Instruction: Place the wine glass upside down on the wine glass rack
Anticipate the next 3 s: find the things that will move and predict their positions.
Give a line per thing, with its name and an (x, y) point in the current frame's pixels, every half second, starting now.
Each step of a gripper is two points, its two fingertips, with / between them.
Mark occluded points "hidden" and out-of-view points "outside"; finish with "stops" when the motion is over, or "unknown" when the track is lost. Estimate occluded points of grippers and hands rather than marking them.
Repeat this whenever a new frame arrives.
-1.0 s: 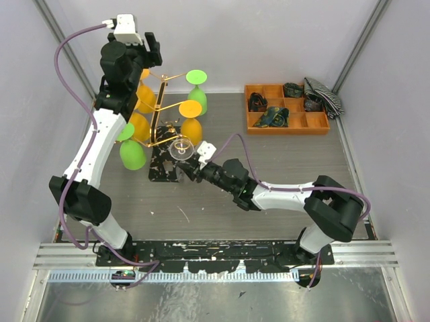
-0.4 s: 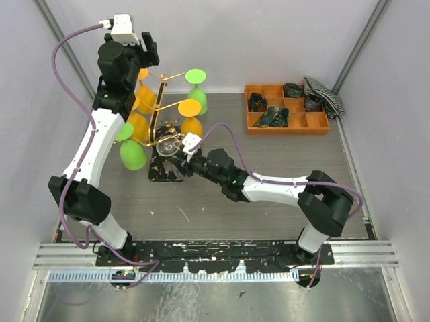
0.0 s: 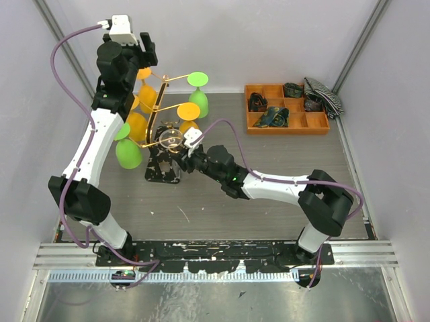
robot's right gripper: (172, 153)/(176, 149) (177, 154)/(181, 150) (181, 156)/(184, 152) (180, 159)/(183, 155) (178, 163)/(181, 158) (186, 168)/(204, 148) (215, 108)/(246, 103)

